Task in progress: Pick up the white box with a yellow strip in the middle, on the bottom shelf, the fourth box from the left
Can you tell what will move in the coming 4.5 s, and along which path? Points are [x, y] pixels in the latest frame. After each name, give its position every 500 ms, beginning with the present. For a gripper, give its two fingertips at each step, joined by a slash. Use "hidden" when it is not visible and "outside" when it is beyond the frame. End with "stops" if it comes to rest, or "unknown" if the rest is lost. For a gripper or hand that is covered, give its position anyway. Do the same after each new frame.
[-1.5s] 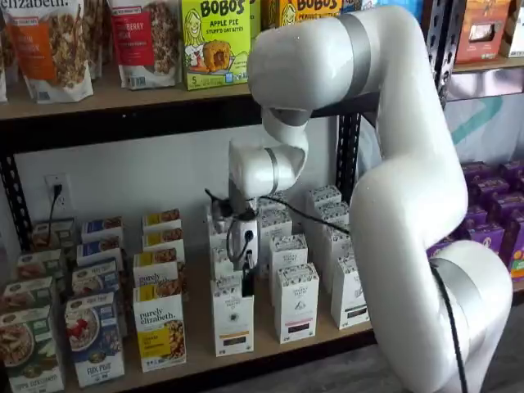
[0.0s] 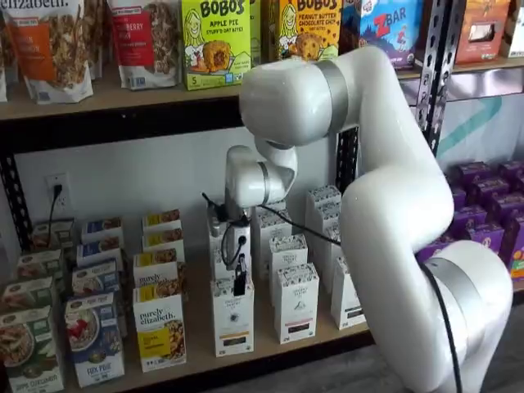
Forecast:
white box with yellow strip: [233, 316] [233, 316] [233, 316] [233, 316] [233, 316] [233, 316] [233, 316] [233, 318] [235, 325] [242, 326]
gripper: [239, 290]/[232, 268] [238, 292]/[232, 271] [238, 295]/[231, 274] [238, 300]/[232, 278] [239, 303]/[233, 281] [239, 302]/[234, 284] [238, 302]/[234, 288] [239, 302]/[235, 289] [241, 308]/[237, 295] [248, 309]/[243, 294]

